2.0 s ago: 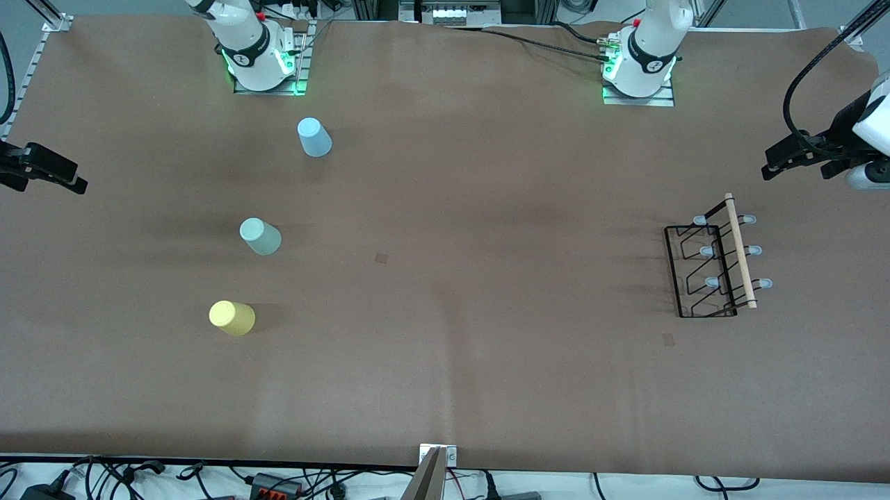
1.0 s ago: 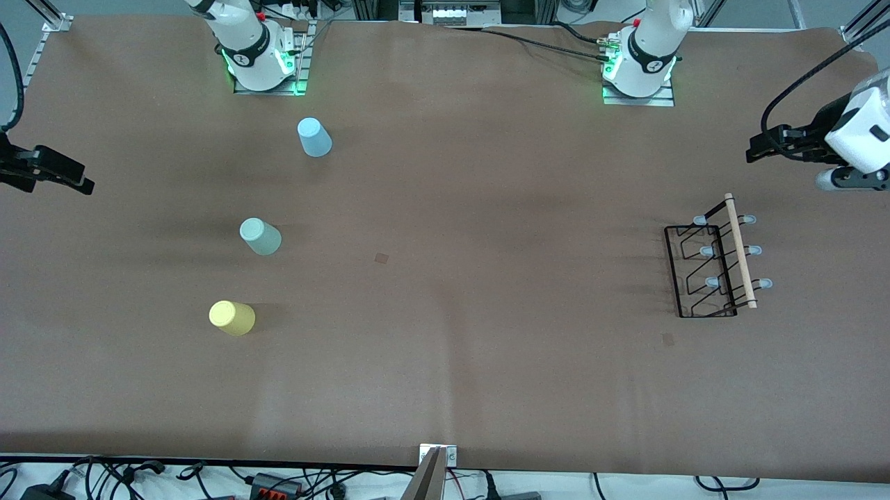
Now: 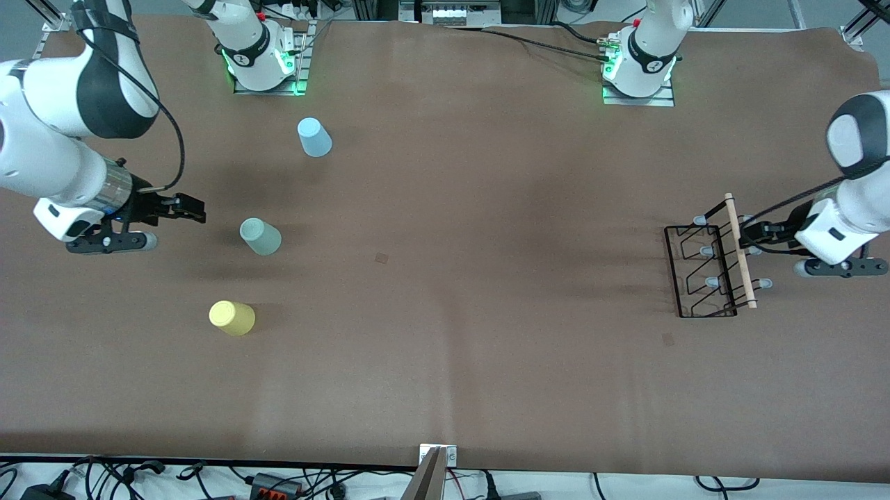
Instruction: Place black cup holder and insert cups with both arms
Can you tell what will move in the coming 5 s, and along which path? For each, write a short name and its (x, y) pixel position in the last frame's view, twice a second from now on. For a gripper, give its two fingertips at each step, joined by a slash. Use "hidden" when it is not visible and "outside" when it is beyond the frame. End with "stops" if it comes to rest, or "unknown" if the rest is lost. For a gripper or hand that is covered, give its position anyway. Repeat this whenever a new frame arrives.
black wire cup holder with wooden handle: (715, 261) (715, 261) (715, 261) (714, 259) (681, 232) (573, 217) (488, 225) (473, 228) stops
pale green cup: (260, 236) (260, 236) (260, 236) (260, 236) (260, 236) (260, 236) (260, 236) (260, 236) (260, 236) (259, 238) (278, 229)
robot's left gripper: (741, 245)/(786, 245) (717, 250)/(755, 252) (727, 251)/(736, 252) (731, 252)/(738, 252) (698, 219)/(706, 221) (581, 202)/(588, 205) (492, 198)/(499, 199) (466, 211)/(473, 212) (462, 211)/(469, 212) (457, 212)/(474, 215) (457, 205)/(497, 211)
robot's right gripper: (158, 222)/(201, 219) (175, 221)/(218, 220) (188, 224)/(229, 225) (212, 228)/(251, 228) (227, 232)/(264, 231) (232, 228)/(268, 226) (235, 232)/(270, 231) (237, 232)/(272, 231) (238, 232)/(272, 231) (244, 233)/(268, 233) (236, 231)/(261, 231)

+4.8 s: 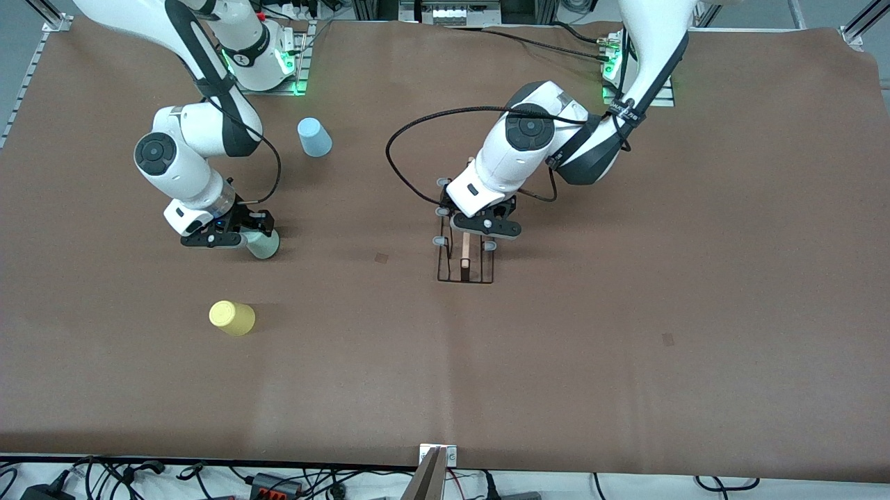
pale green cup: (259, 240) (311, 211) (363, 182) (421, 161) (437, 167) (441, 176) (444, 185) stops
robot's left gripper: (451, 210)/(483, 216) (506, 204)/(551, 206) (651, 211)/(702, 222) (756, 195)/(813, 206) (766, 166)/(826, 175) stops
robot's right gripper: (242, 234)/(267, 234) (244, 215)/(270, 218) (341, 169)/(367, 178) (414, 142)/(438, 154) (426, 153)/(449, 165) (433, 159)/(455, 170) (425, 162)/(458, 179) (343, 205)/(380, 219) (235, 248)/(277, 249) (186, 291)/(227, 282) (185, 309)/(226, 298)

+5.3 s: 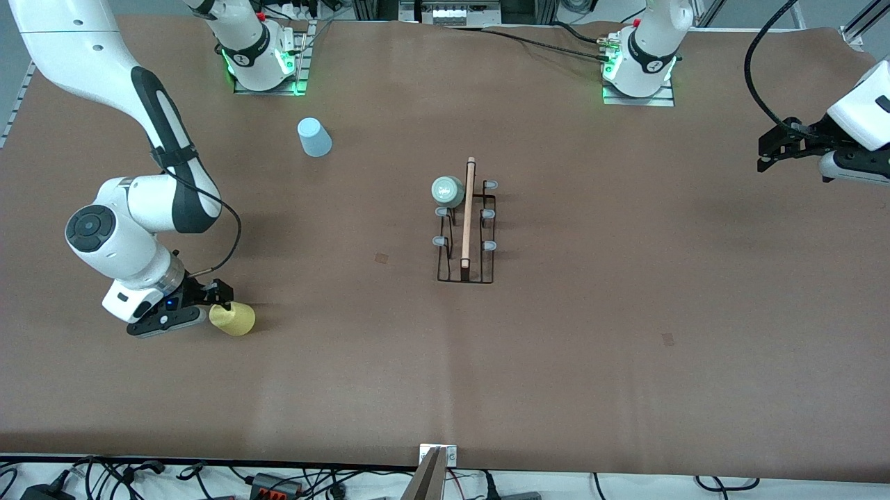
yellow cup: (232, 318) (232, 318) (232, 318) (232, 318) (234, 317) (234, 312) (301, 271) (389, 230) (423, 231) (431, 238) (438, 244)
robot's right gripper: (185, 319)/(226, 308) (195, 321)/(235, 312) (207, 319)/(246, 310) (206, 319)/(244, 310) (213, 319)/(239, 314) (213, 312)/(240, 306) (271, 265)/(299, 267) (377, 215)/(404, 223) (405, 219)/(431, 229) (419, 226)/(445, 235) (419, 234)/(444, 242)

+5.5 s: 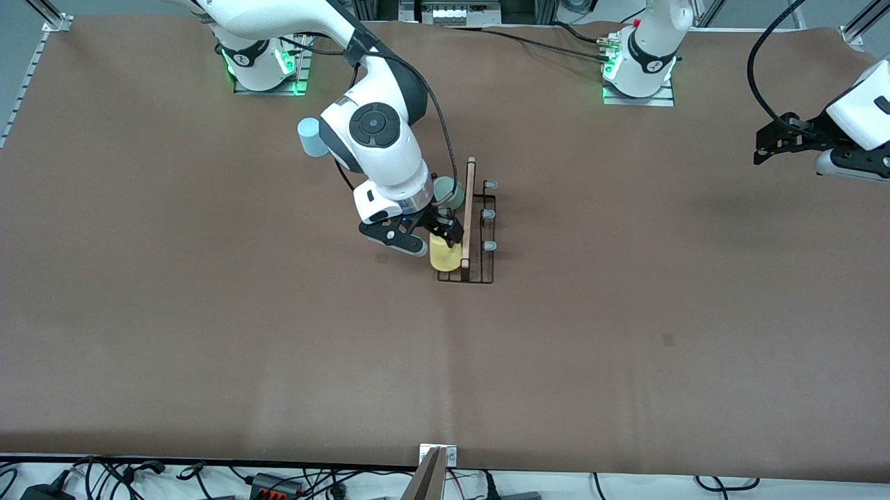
robot's right gripper: (413, 231)/(450, 244) (378, 239)/(417, 254) (242, 232)/(287, 244) (64, 207)/(117, 214) (6, 184)/(64, 194) (36, 188)/(92, 193) (57, 191)/(111, 197) (60, 188)/(114, 193) (49, 188)/(105, 194) stops

